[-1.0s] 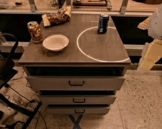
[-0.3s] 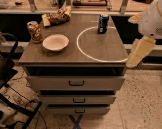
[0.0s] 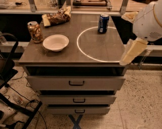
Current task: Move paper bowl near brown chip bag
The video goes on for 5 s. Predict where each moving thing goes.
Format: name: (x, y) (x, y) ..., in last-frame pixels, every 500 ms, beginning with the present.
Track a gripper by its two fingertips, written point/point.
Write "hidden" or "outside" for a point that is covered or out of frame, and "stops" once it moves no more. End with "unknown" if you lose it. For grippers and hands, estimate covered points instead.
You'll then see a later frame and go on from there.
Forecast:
white paper bowl: (56, 43) (56, 43) (56, 43) (56, 43) (56, 43) (56, 43) (56, 43) (56, 43) (55, 43) (54, 39) (54, 36)
robot gripper: (122, 17)/(122, 64) (111, 12)/(113, 60) (106, 10)/(108, 58) (89, 14)/(93, 57) (73, 17)/(79, 55) (66, 16)/(74, 53) (61, 16)/(68, 52) (58, 16)/(65, 52) (56, 18)/(60, 51) (54, 27)/(57, 43) (54, 33)/(54, 36)

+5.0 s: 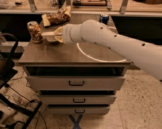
white paper bowl: (54, 36) (53, 33) (54, 29) (64, 22) (71, 19) (74, 18) (77, 16) (81, 12) (82, 11) (81, 12) (81, 13)
robot gripper: (54, 33)/(54, 36) (54, 33)/(54, 36) (56, 31)/(56, 35) (65, 23)/(65, 26) (72, 18)/(72, 22) (75, 17)/(75, 20) (77, 15)/(77, 18) (82, 11)/(82, 15) (83, 10)/(83, 13) (81, 11)/(81, 15) (81, 12)/(81, 15)

